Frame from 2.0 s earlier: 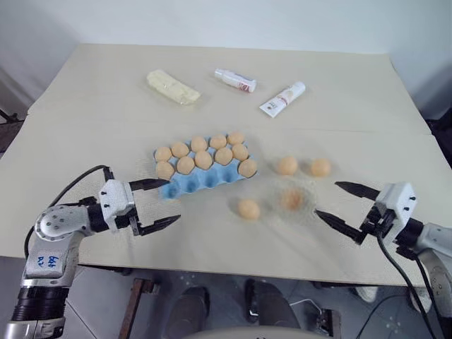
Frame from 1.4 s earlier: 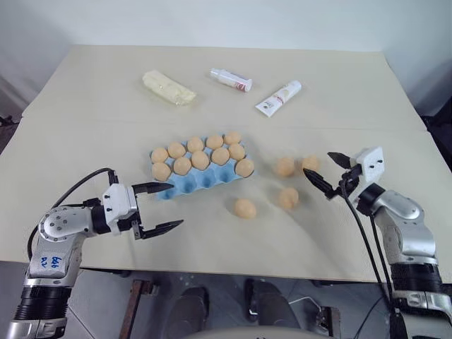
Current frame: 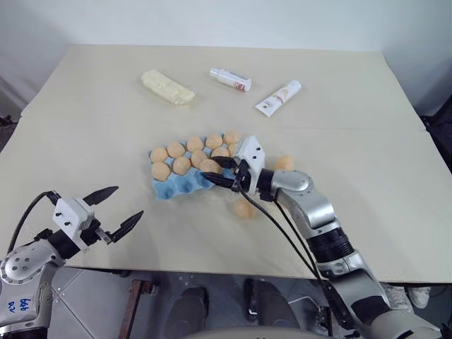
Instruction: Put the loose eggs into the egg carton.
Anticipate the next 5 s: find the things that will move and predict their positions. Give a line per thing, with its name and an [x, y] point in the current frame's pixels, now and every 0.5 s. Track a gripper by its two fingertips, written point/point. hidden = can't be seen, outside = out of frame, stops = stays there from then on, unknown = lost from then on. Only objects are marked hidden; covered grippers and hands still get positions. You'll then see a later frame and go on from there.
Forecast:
brown egg: [210, 168] [205, 176] [204, 177] [201, 178] [196, 181] [207, 179] [219, 177] stops
brown egg: hidden hidden hidden hidden hidden hidden [285, 199] [286, 198] [285, 198] [274, 196] [237, 189]
left gripper: [119, 186]/[144, 210] [123, 187]/[148, 211] [127, 189]/[151, 213] [131, 190]/[154, 214] [129, 187]/[153, 211] [130, 185]/[154, 209] [131, 183]/[155, 207] [156, 177]/[174, 205] [168, 179]/[183, 207] [156, 184]/[173, 211] [138, 187]/[160, 211]
right gripper: [210, 157]/[201, 173] [205, 162]/[194, 184] [203, 164]/[190, 189] [201, 166]/[188, 191] [198, 169]/[189, 183] [210, 162]/[200, 183] [223, 155]/[210, 184] [319, 177]/[298, 202] [323, 188]/[302, 210] [275, 179]/[259, 202] [238, 169]/[224, 195]

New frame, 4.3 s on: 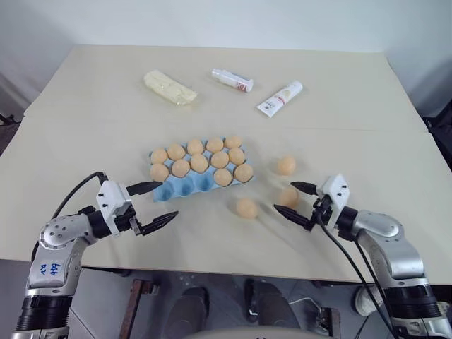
brown egg: [222, 177] [221, 177] [220, 177] [219, 177] [219, 177] [221, 177] [220, 177] [213, 177] hidden [218, 177] [219, 177]
brown egg: [289, 198] [252, 191] [215, 184] [200, 182] [200, 182] [202, 182] [201, 182] [194, 183] hidden [200, 182] [201, 182]
brown egg: [286, 166] [284, 165] [282, 164] [283, 165] [283, 165] [284, 165] [271, 160] [204, 150] [173, 182] [179, 185] [180, 185]
left gripper: [163, 183]/[179, 211] [145, 186]/[165, 211] [127, 189]/[152, 211] [131, 187]/[155, 210] [156, 182]/[174, 209] [169, 181]/[184, 210] [149, 185]/[169, 212] [113, 190]/[141, 210] [106, 200]/[134, 218] [130, 191]/[154, 212] [142, 193]/[163, 218]
right gripper: [290, 183]/[273, 205] [253, 173]/[238, 197] [217, 162]/[203, 190] [225, 161]/[211, 188] [287, 163]/[266, 186] [306, 156]/[284, 173] [266, 148]/[252, 159] [192, 138]/[183, 154] [169, 161]/[159, 184] [225, 148]/[211, 178] [233, 165]/[219, 193]

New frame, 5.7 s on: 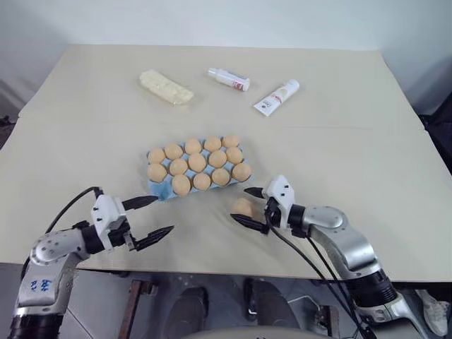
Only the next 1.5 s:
brown egg: [243, 209] [215, 203] [176, 197] [155, 193]
left gripper: [159, 197]/[174, 226] [131, 202]/[153, 225] [110, 205]/[136, 224] [100, 207]/[130, 223]
right gripper: [244, 190]/[230, 214] [211, 186]/[199, 207] [175, 178]/[161, 199] [140, 160]/[131, 194]

